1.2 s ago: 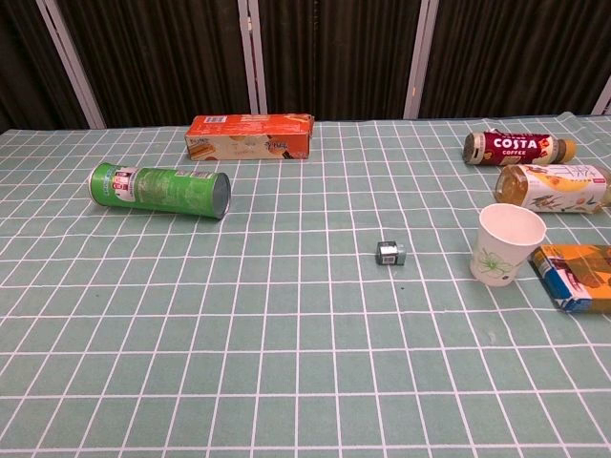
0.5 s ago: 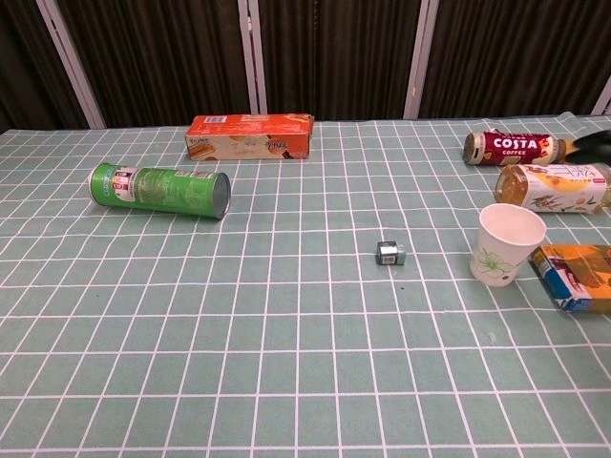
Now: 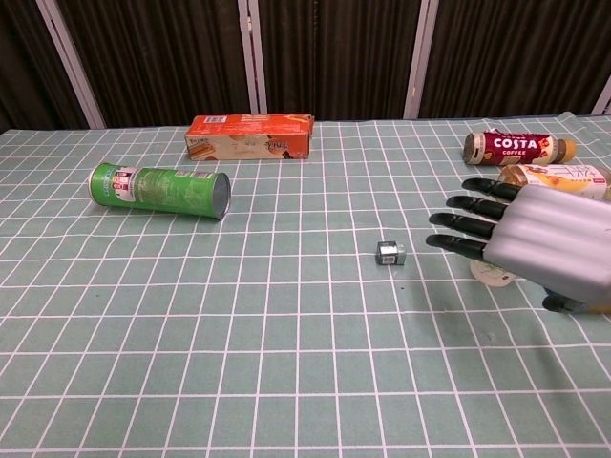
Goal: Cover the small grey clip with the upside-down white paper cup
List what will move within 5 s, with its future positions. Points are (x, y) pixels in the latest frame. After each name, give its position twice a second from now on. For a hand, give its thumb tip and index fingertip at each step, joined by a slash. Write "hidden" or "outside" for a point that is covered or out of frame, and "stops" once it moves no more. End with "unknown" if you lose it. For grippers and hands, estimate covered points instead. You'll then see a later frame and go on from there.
white paper cup with flower print: (506, 243) (507, 243) (511, 238) (499, 236) (448, 247) (419, 303) (422, 320) (421, 319) (421, 319) (420, 316) (416, 310)
silver five-fingered robot hand: (546, 303)/(426, 240) (529, 278)/(432, 241) (526, 265)/(457, 232) (513, 261)/(451, 222) (462, 277)/(408, 219) (438, 339)/(377, 265) (465, 362)/(375, 274) (470, 367)/(357, 302) (447, 370)/(334, 322) (440, 363)/(338, 308) (422, 350)/(347, 307)

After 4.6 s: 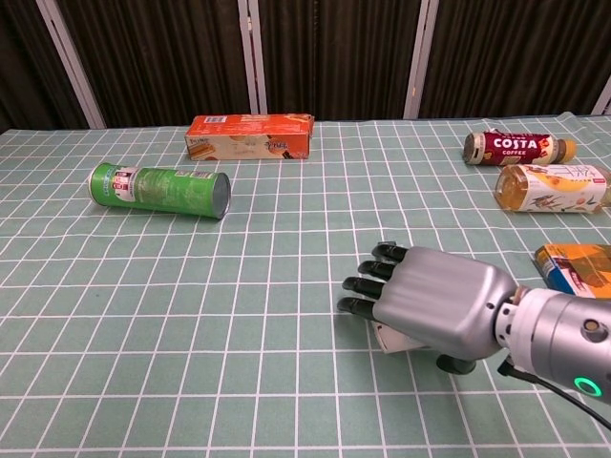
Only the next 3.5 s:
white paper cup with flower print: (420, 315) (415, 309) (398, 272) (384, 211) (385, 191) (387, 211) (388, 230) (388, 234)
silver five-fingered robot hand: (437, 362)/(338, 306) (419, 347)/(349, 307) (389, 307)/(344, 271) (363, 231)/(341, 193) (359, 194)/(354, 158) (361, 215)/(357, 178) (373, 229)/(365, 165) (421, 194)/(408, 111)

